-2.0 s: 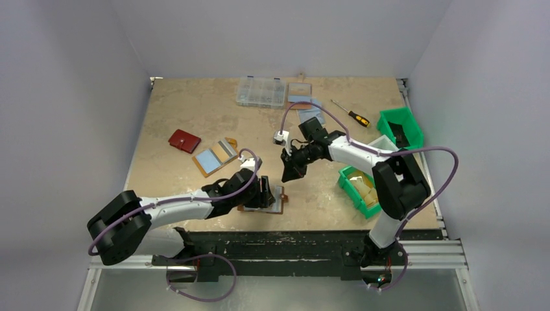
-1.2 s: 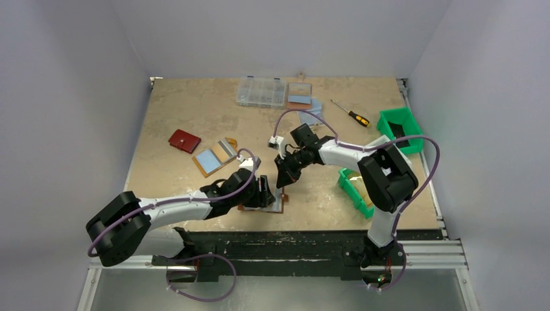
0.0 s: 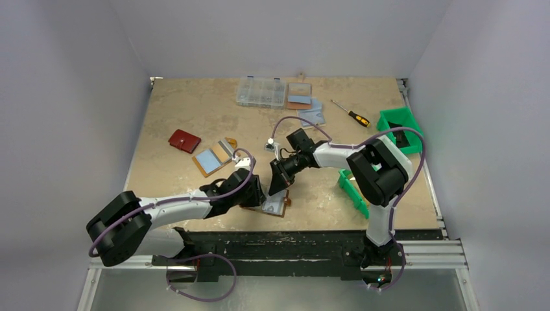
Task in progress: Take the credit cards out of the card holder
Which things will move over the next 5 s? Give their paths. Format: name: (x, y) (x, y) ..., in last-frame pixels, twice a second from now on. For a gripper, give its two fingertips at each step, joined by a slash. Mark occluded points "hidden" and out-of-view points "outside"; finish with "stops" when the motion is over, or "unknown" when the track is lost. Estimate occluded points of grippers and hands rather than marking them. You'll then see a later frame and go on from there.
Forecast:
brown card holder: (266, 199) (266, 199) (266, 199) (266, 199) (266, 199) (266, 199) (267, 196) (270, 188) (277, 183) stops
gold credit card: hidden hidden hidden hidden hidden (258, 196) (259, 193) (264, 185) (274, 181) stops
grey credit card: (274, 201) (274, 201) (274, 201) (274, 201) (274, 201) (274, 201) (275, 198) (279, 191) (286, 186) stops
left gripper: (260, 205)/(266, 199) (260, 202)/(266, 196) (260, 202)/(269, 194) (260, 202)/(271, 194) (260, 203)/(269, 195) (257, 202)/(264, 195) (257, 197)/(262, 193) (263, 190)/(267, 187) (273, 186)/(276, 183) stops
right gripper: (269, 194)/(272, 194) (275, 193)/(278, 193) (290, 180)/(293, 184) (306, 161)/(308, 174) (309, 167)/(310, 182) (309, 169)/(310, 185) (309, 169)/(310, 188) (306, 169)/(308, 193) (303, 171)/(305, 195) (294, 179)/(297, 199) (291, 180)/(291, 192)

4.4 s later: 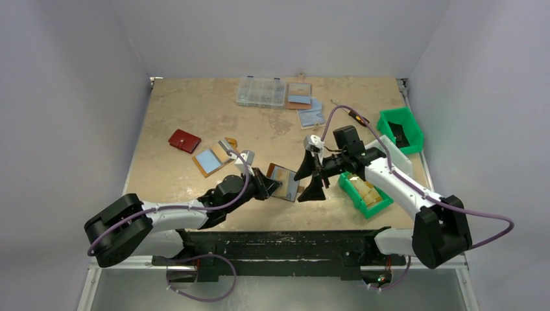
brown card holder: (281, 182) (278, 183) (278, 181) (279, 176) (281, 176) (283, 176) (284, 178) (284, 179) (275, 180) (264, 182) (258, 191)
gold credit card: (281, 182) (278, 183) (278, 182) (279, 178) (282, 178) (284, 178) (284, 180) (285, 180) (286, 180) (286, 180) (304, 173)
left gripper: (278, 186)/(282, 184) (275, 187)/(278, 185) (275, 186)/(278, 183) (276, 183)/(279, 180) (278, 182)/(282, 180) (279, 182)/(283, 180) (278, 185)/(282, 180) (274, 183)/(277, 180) (268, 184)/(271, 181) (262, 186)/(264, 184) (255, 193)/(258, 190)
right gripper: (295, 179)/(298, 200) (291, 180)/(291, 193) (289, 180)/(289, 188) (287, 182)/(288, 187) (287, 182)/(289, 186) (288, 181)/(290, 184) (290, 183)/(291, 186) (290, 184)/(292, 186) (292, 183)/(293, 185) (293, 181)/(295, 184) (311, 174)/(313, 176)

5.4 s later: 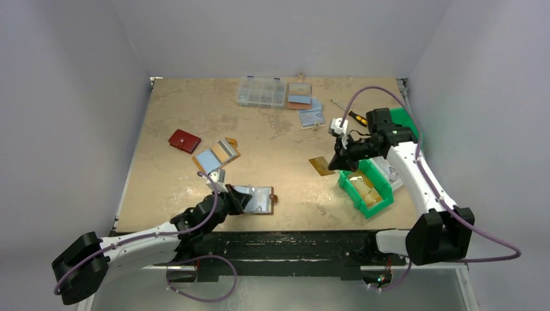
gold credit card: (321, 166) (336, 173) (352, 180) (362, 185) stops
left gripper: (249, 199)/(252, 196) (248, 200)/(251, 197) (247, 201)/(250, 198) (247, 202)/(250, 198) (239, 207)/(243, 201) (235, 207)/(242, 197) (243, 206)/(254, 193) (249, 210)/(259, 200) stops
right gripper: (328, 167)/(330, 169) (345, 172)/(348, 174) (362, 177)/(367, 179) (375, 170)/(383, 172) (328, 175)/(332, 181) (290, 184)/(292, 190) (277, 188)/(279, 191) (273, 190)/(276, 191) (270, 198)/(272, 200) (269, 203)/(272, 205) (268, 204)/(271, 206)

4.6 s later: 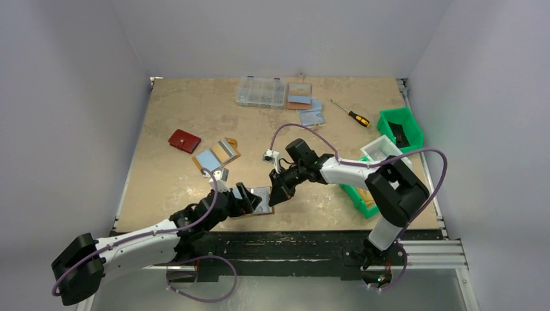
left gripper: (252, 212)/(262, 199) (252, 212)/(262, 200) (252, 212)/(261, 200) (252, 212)/(261, 201) (251, 212)/(260, 201) (249, 212)/(258, 202) (246, 210)/(255, 200) (247, 206)/(254, 199) (251, 198)/(255, 194) (248, 202)/(252, 200) (246, 207)/(250, 204)

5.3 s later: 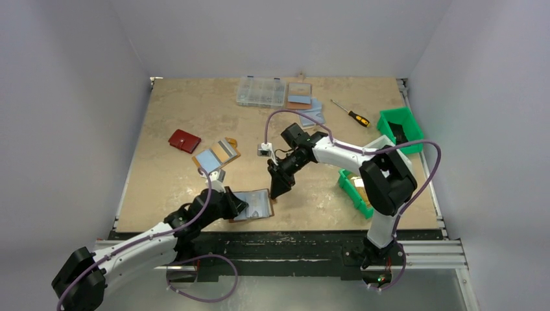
grey credit card: (260, 204) (262, 206) (262, 206) (261, 206) (257, 205) (252, 202) (269, 189) (286, 176) (294, 176) (328, 153) (367, 141)
left gripper: (245, 207)/(248, 204) (246, 211)/(253, 206) (245, 213)/(258, 203) (247, 210)/(257, 203) (247, 205)/(251, 202) (248, 201)/(251, 198) (265, 189)/(268, 186) (281, 177)/(285, 175) (290, 175)/(286, 162) (282, 170)/(287, 156) (277, 165)/(291, 152)
right gripper: (271, 198)/(273, 199) (265, 209)/(268, 211) (264, 208)/(266, 210) (264, 208)/(267, 210) (265, 209)/(267, 210) (274, 194)/(277, 200) (291, 164)/(298, 189) (293, 165)/(300, 189) (297, 174)/(300, 180) (331, 154)/(334, 157) (368, 141)/(371, 144)

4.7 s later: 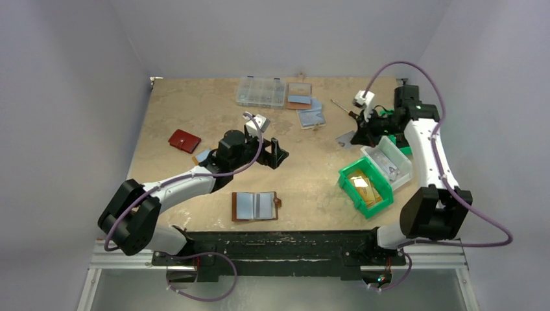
grey credit card: (348, 139) (384, 142) (385, 153) (387, 163) stops
left gripper: (276, 168)/(289, 154) (278, 163)/(293, 150) (270, 173)/(284, 158) (262, 181)/(276, 166) (260, 183)/(274, 169) (258, 184)/(271, 171) (256, 189)/(269, 178) (259, 194)/(269, 184) (262, 199)/(270, 191) (267, 205)/(272, 198) (273, 210)/(278, 203)
right gripper: (351, 141)/(353, 144) (385, 141)/(387, 144) (385, 150)/(389, 154) (384, 157)/(388, 162) (368, 142)/(364, 155) (353, 127)/(340, 149) (342, 140)/(335, 158) (341, 145)/(335, 160) stops

